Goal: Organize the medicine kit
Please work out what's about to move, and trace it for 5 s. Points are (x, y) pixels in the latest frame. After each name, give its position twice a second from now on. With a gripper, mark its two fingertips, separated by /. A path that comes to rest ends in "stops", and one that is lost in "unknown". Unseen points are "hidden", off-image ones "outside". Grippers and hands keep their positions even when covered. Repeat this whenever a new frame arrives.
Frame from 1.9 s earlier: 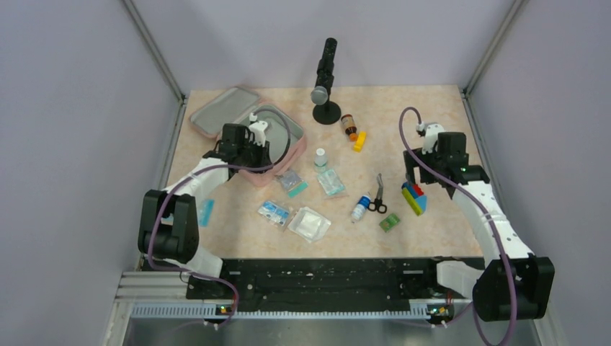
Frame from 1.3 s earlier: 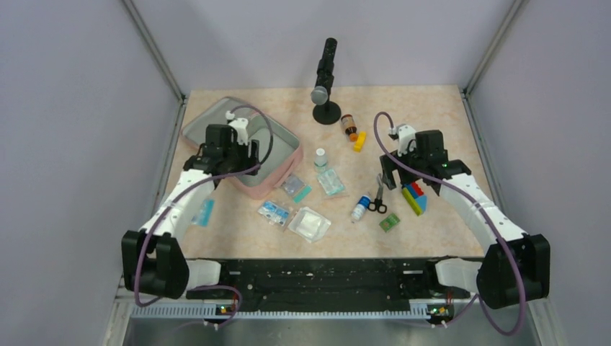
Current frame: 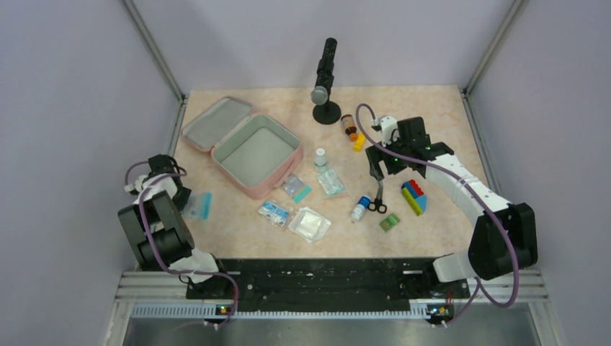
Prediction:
large blue-edged packet: (192, 205) (213, 178) (235, 151) (259, 139) (274, 140) (275, 146) (275, 146) (274, 144) stops
robot's left gripper: (178, 218)/(184, 205) (184, 206)/(184, 206) (230, 151)/(230, 151) (258, 141)/(258, 141) (268, 140)/(268, 140) (267, 149)/(272, 143) (255, 143)/(267, 131) (255, 149)/(268, 153) (302, 193)/(302, 205) (320, 213)/(317, 222) (320, 214)/(320, 214)
robot's right gripper: (371, 173)/(391, 162) (375, 174)/(395, 162) (376, 176)/(397, 164) (378, 174)/(399, 162) (380, 176)/(400, 164) (380, 177)/(400, 164) (369, 179)/(386, 166) (341, 181)/(353, 166) (364, 152)/(384, 140) (370, 158)/(391, 149) (370, 159)/(391, 150)

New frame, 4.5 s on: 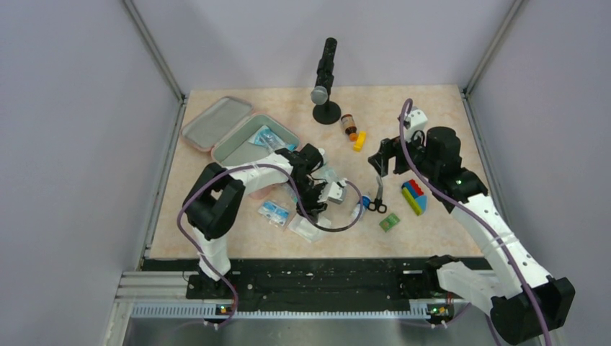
white gauze packet: (309, 224) (312, 221) (294, 156) (266, 137) (276, 142) (281, 137) (281, 137) (280, 138) (278, 144) (278, 148) (279, 150)
robot's left gripper: (320, 213)/(317, 222) (320, 212)/(320, 212) (292, 146)/(292, 146) (256, 136)/(256, 136) (268, 152)/(268, 152) (264, 154)/(275, 133) (256, 135)/(272, 117) (274, 131)/(285, 122) (270, 134)/(271, 133) (268, 151)/(271, 148) (262, 159)/(273, 149)
robot's right gripper: (370, 158)/(391, 149) (370, 159)/(391, 150) (375, 156)/(398, 146) (379, 157)/(402, 147) (382, 161)/(405, 151) (383, 162)/(406, 151) (385, 161)/(407, 149) (383, 161)/(406, 149) stops

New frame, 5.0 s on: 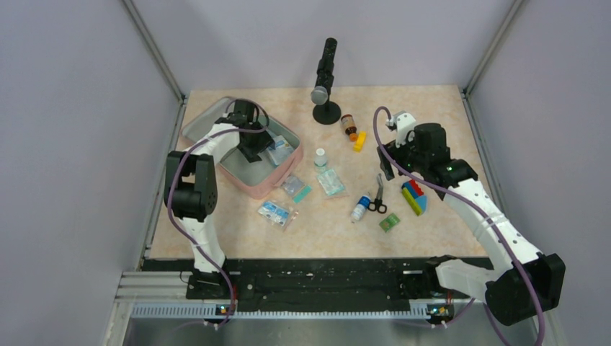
small zip bag with teal strip: (296, 188) (296, 188) (296, 188) (296, 188) (295, 189) (296, 188) (299, 186) (295, 148) (252, 149) stops
robot's left gripper: (262, 159)/(273, 149) (265, 160)/(282, 147) (263, 140)/(279, 137) (302, 173)/(297, 187) (295, 188)/(289, 195) (289, 189)/(289, 189) (297, 185)/(297, 185) (288, 152)/(288, 152) (253, 157)/(253, 157) (247, 156)/(247, 156) (245, 153)/(249, 155)

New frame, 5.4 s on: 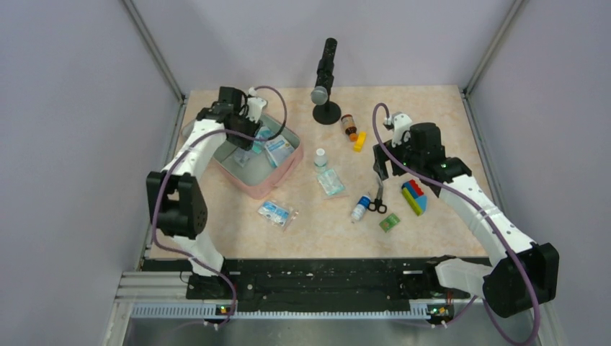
clear bag of blue wipes: (277, 213) (277, 213) (277, 213) (275, 212) (282, 207) (285, 205) (288, 199) (282, 159) (266, 164) (256, 169) (256, 168)
robot's left gripper: (244, 143)/(251, 147) (271, 199)/(271, 208) (279, 205)/(276, 214) (279, 209)/(279, 209) (282, 201)/(281, 203) (290, 194)/(289, 202) (292, 196)/(292, 196) (282, 151)/(282, 151) (250, 155)/(250, 155) (254, 160)/(254, 160) (250, 159)/(254, 160)

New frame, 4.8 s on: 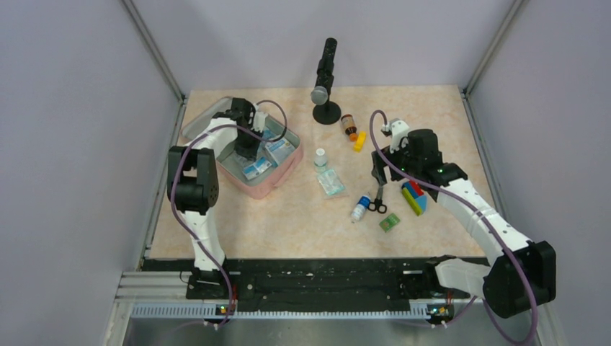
pale green bandage packet: (330, 183) (330, 183) (330, 183) (330, 183) (330, 184) (335, 173) (342, 159) (327, 145) (315, 144) (292, 148) (259, 147)
robot's left gripper: (253, 160)/(255, 160) (244, 147)/(249, 148) (238, 134)/(262, 136) (240, 147)/(259, 142) (238, 147)/(256, 141) (246, 145)/(264, 139) (297, 124)/(307, 126) (310, 131)/(317, 134) (312, 136)/(314, 137) (290, 143)/(290, 143) (256, 138)/(256, 138)
robot's right gripper: (373, 172)/(394, 162) (360, 176)/(379, 165) (337, 182)/(352, 172) (327, 180)/(340, 171) (332, 187)/(340, 181) (346, 176)/(346, 176) (355, 154)/(355, 153) (339, 139)/(340, 139) (326, 136)/(327, 135) (345, 170)/(359, 154) (353, 179)/(368, 163)

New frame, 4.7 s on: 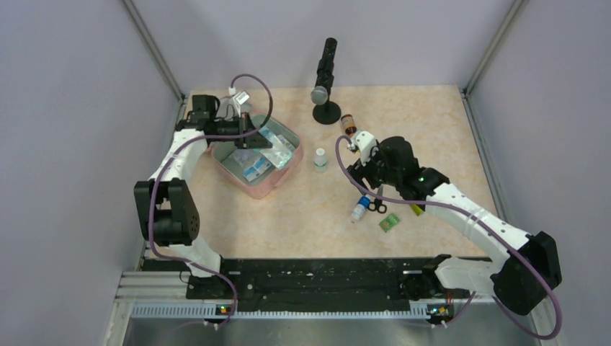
pale green bandage packet: (275, 149) (258, 153) (259, 164) stops
white tube with blue label: (361, 207) (361, 207) (361, 207) (361, 207) (361, 207) (361, 207) (359, 207) (345, 178) (333, 161) (331, 149) (329, 145)
robot's left gripper: (271, 145)/(271, 145) (257, 154)/(257, 154) (258, 160)/(258, 160) (261, 164)/(261, 164) (248, 161)/(264, 158) (226, 131)/(247, 132) (236, 131)/(249, 129) (260, 134)/(273, 137) (309, 139)/(312, 154) (310, 137)/(316, 146) (312, 138)/(314, 139)
robot's right gripper: (352, 179)/(367, 163) (353, 180)/(368, 164) (357, 179)/(372, 164) (357, 181)/(372, 166) (359, 192)/(373, 172) (364, 208)/(362, 189) (365, 210)/(359, 200) (347, 180)/(347, 176) (336, 167)/(337, 163) (330, 153)/(331, 149) (327, 149)/(329, 145)

